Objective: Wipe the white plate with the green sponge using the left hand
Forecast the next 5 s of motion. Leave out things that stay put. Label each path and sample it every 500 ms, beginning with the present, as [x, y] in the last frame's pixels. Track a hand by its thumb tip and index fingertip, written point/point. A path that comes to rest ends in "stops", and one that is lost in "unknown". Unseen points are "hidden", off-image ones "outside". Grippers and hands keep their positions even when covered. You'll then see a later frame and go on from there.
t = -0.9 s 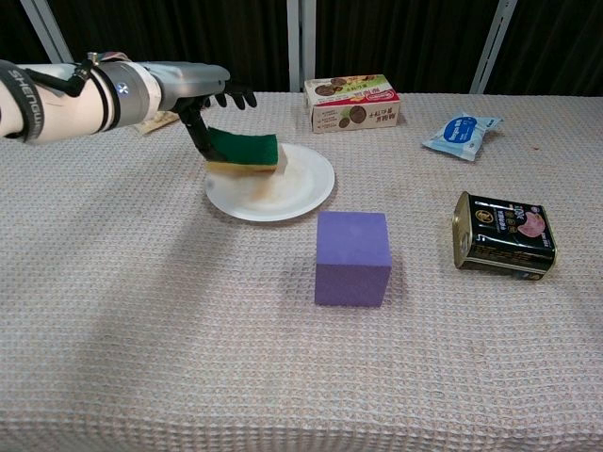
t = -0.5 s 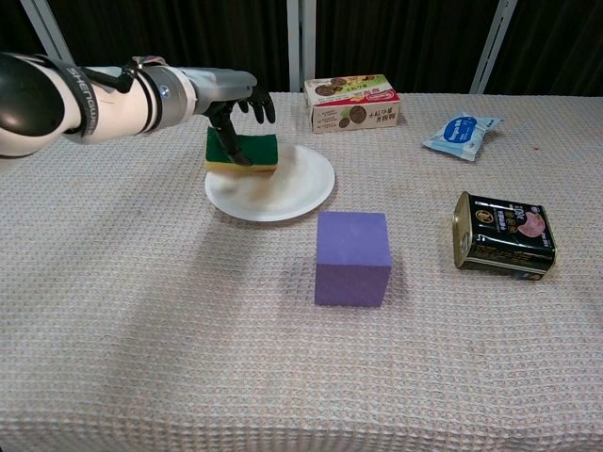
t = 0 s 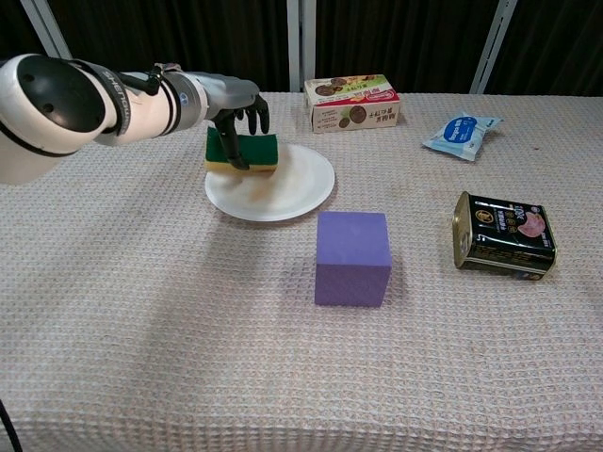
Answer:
green and yellow sponge: [241, 151] [243, 153] [262, 142] [285, 158] [286, 158] [279, 165] [276, 158] [269, 151] [273, 150] [279, 159] [271, 156]
white plate: [269, 182] [269, 182] [269, 182] [269, 182] [269, 182] [267, 181] [264, 179] [259, 173] stops
five-fingered robot hand: [246, 169]/[266, 132] [250, 161]/[263, 137] [276, 148]/[282, 123] [301, 163]/[305, 138] [302, 163]/[305, 139] [292, 169]/[295, 145] [289, 162]/[292, 138] [279, 159]/[283, 135] [285, 160]/[288, 135] [294, 167]/[295, 143] [286, 163]/[286, 138]

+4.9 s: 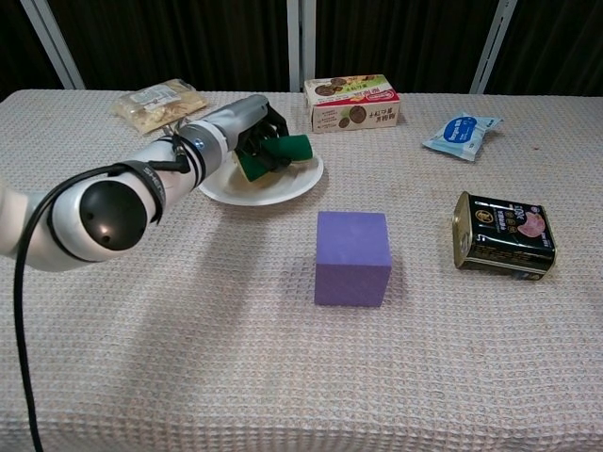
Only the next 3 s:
green and yellow sponge: [271, 156] [270, 153] [274, 146] [270, 131] [225, 111] [179, 130] [173, 144]
five-fingered robot hand: [286, 162]/[285, 138] [284, 166]/[288, 137] [289, 156]/[288, 129] [287, 140]/[282, 112] [240, 122]/[237, 92] [173, 124]/[171, 76] [137, 113]/[135, 34]

